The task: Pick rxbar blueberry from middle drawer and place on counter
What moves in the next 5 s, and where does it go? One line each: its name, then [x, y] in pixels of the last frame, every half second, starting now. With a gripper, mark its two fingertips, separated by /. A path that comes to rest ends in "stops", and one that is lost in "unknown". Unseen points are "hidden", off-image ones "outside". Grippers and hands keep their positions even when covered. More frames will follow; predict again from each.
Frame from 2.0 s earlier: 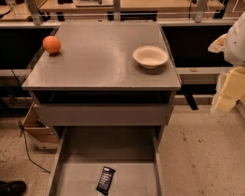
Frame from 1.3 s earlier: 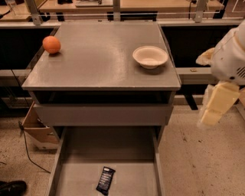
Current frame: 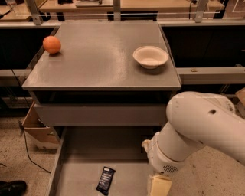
robot gripper: [143, 144]/[155, 194] [141, 146]/[151, 194] [133, 149]/[139, 194] [123, 152]/[124, 194] [114, 154]/[113, 194] [109, 160]/[109, 194] [110, 160]/[109, 194] [109, 159]/[106, 194] [109, 158]/[103, 194] [108, 158]/[100, 194] [108, 160]/[98, 194]

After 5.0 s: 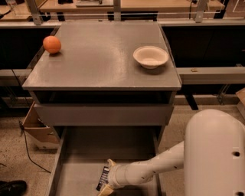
dark blue rxbar: [106, 181] [106, 181] [106, 181] [107, 183] [109, 186] stops
robot gripper: [108, 160]/[98, 194] [105, 165]/[94, 193] [103, 168]/[95, 189] [103, 169]/[97, 184] [105, 171]/[102, 177] [107, 170]/[105, 175] [108, 170]/[106, 174] [107, 170]/[105, 175] [109, 171]/[106, 178] [113, 166]/[106, 190] [117, 160]/[109, 194]

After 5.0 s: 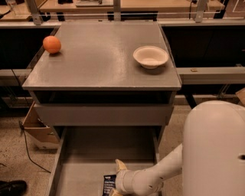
dark blue rxbar: [109, 187] [109, 187] [109, 187] [108, 184] [109, 175] [107, 164] [108, 152] [110, 146] [110, 139] [110, 129] [100, 118]
robot gripper: [117, 160]/[109, 194] [114, 164]/[107, 194] [111, 170]/[104, 194] [108, 172]/[102, 193] [109, 164]/[102, 185] [107, 152]/[99, 173] [107, 140]/[99, 161] [109, 134]/[101, 155] [109, 127]/[101, 149] [109, 116]/[100, 140] [99, 103]/[91, 129]

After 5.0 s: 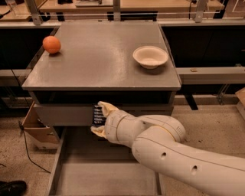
dark blue rxbar: [100, 118] [92, 98] [90, 70] [88, 69] [87, 67] [86, 66] [85, 66] [88, 70] stops
robot gripper: [99, 103]/[91, 129] [90, 83]/[85, 110] [88, 54]/[84, 84] [86, 54]/[82, 82] [85, 54]/[80, 79] [83, 54]/[79, 78] [83, 54]/[79, 78] [84, 46]/[79, 80] [86, 41]/[79, 82] [80, 48]/[77, 83] [88, 40]/[83, 80]

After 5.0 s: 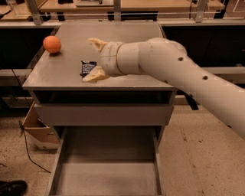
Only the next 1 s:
robot gripper: [88, 40]/[83, 80] [100, 21]/[94, 86] [102, 19]/[95, 90]

